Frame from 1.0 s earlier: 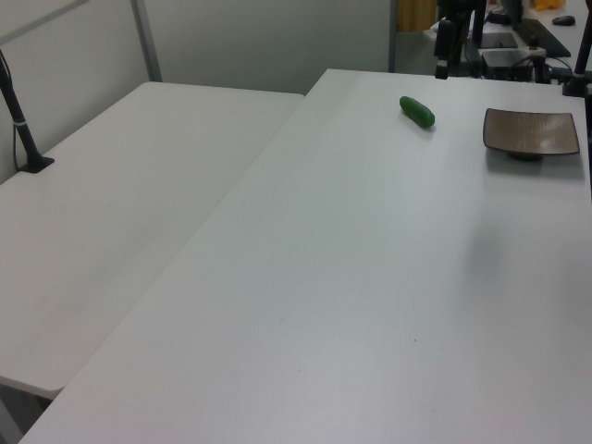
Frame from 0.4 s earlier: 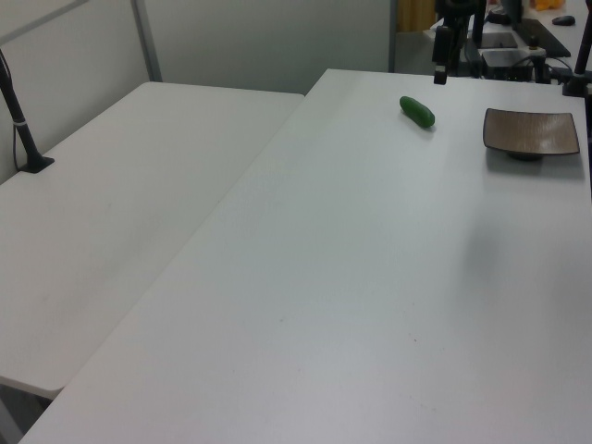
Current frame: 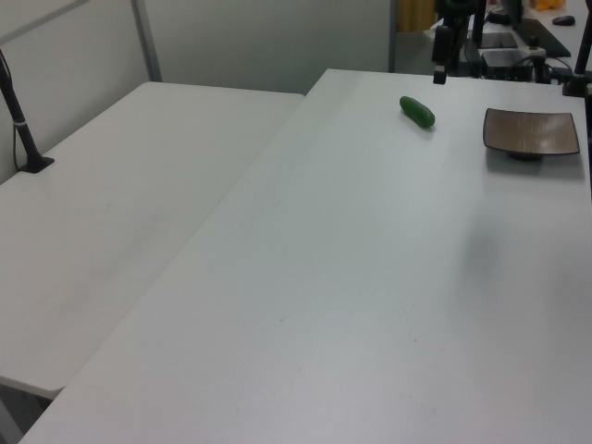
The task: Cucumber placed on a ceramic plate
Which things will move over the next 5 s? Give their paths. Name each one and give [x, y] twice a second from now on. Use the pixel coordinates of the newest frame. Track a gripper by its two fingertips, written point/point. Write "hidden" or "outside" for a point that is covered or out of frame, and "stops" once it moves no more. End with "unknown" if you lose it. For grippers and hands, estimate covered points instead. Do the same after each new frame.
green cucumber: [417, 112] [417, 112] [417, 112] [417, 112] [417, 112] [418, 111] [418, 101] [437, 83] [467, 75] [494, 85] [515, 105]
gripper: [450, 70]/[438, 84] [441, 51]/[422, 63] [442, 63]/[416, 72] [446, 73]/[419, 80] [435, 100]/[409, 107] [426, 111]/[408, 116] [421, 109]/[409, 112] [439, 82]/[428, 86] [467, 75]/[457, 81] [495, 85]/[486, 91] [514, 103]/[508, 110]

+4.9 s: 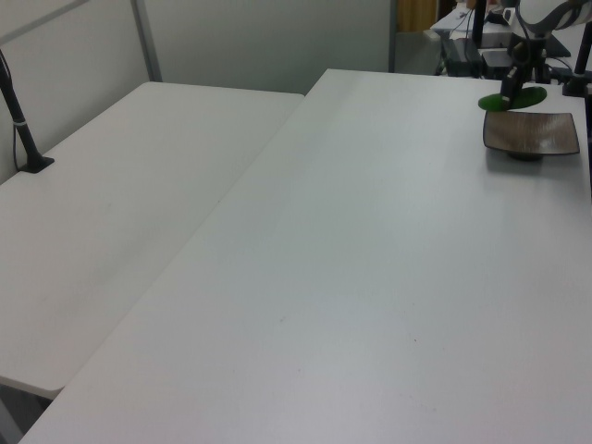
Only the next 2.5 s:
green cucumber: [512, 99] [529, 131] stops
gripper: [511, 101]/[504, 107] [524, 103]/[513, 115] [519, 89]/[504, 101] [464, 66]/[441, 72] [452, 75]/[433, 86] [440, 92]/[428, 110]

